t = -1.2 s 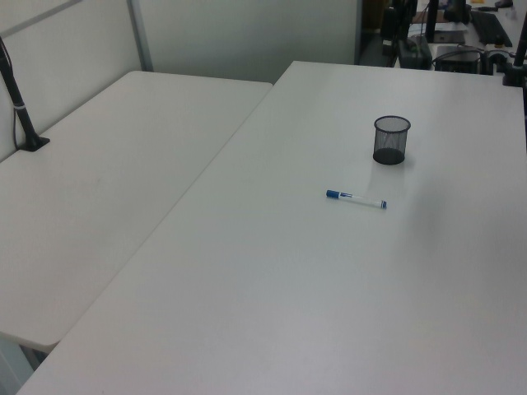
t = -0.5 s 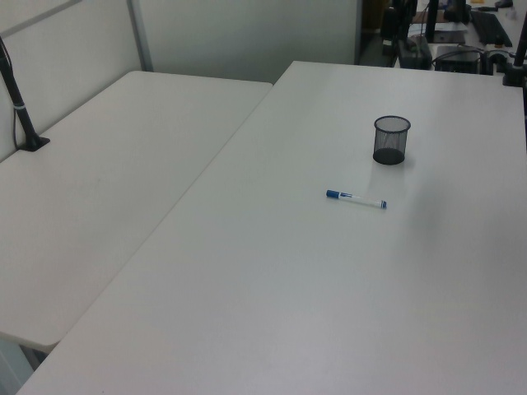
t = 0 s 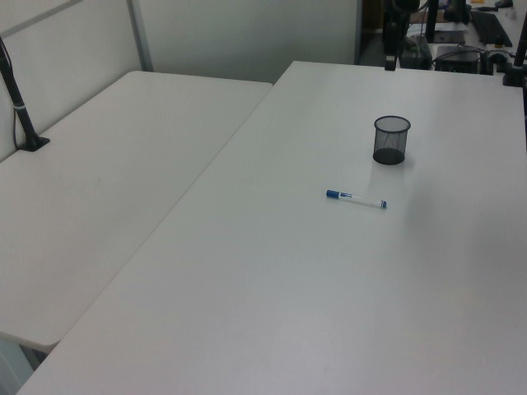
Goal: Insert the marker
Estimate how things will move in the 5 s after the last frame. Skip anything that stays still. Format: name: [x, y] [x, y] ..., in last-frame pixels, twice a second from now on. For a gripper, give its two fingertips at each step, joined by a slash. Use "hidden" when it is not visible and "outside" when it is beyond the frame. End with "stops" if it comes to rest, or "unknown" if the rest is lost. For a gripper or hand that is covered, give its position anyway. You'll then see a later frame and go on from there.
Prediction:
white marker with blue cap: [357, 199] [357, 199] [357, 199] [357, 199] [357, 199] [352, 184] [366, 121] [378, 94] [379, 107] [380, 116] [387, 134]
gripper: [397, 52]/[389, 68] [364, 105]/[356, 123] [348, 154]/[337, 172] [338, 178]/[328, 190] [337, 191]/[330, 200] [333, 192]/[330, 196] [338, 108]/[335, 111] [365, 79]/[363, 82] [358, 99]/[356, 103] [362, 103]/[360, 106] [366, 98]/[361, 106]

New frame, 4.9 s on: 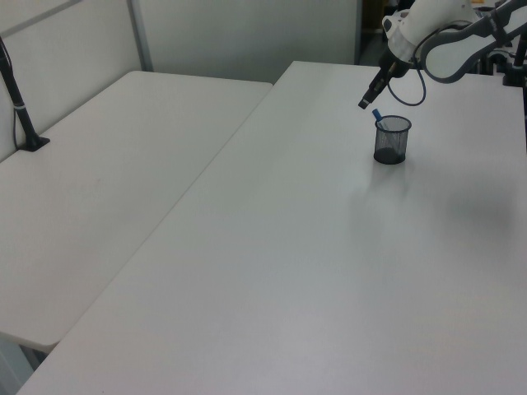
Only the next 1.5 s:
gripper: [366, 99]/[361, 106] [371, 77]/[358, 92] [399, 42]/[384, 56] [405, 41]/[392, 54]

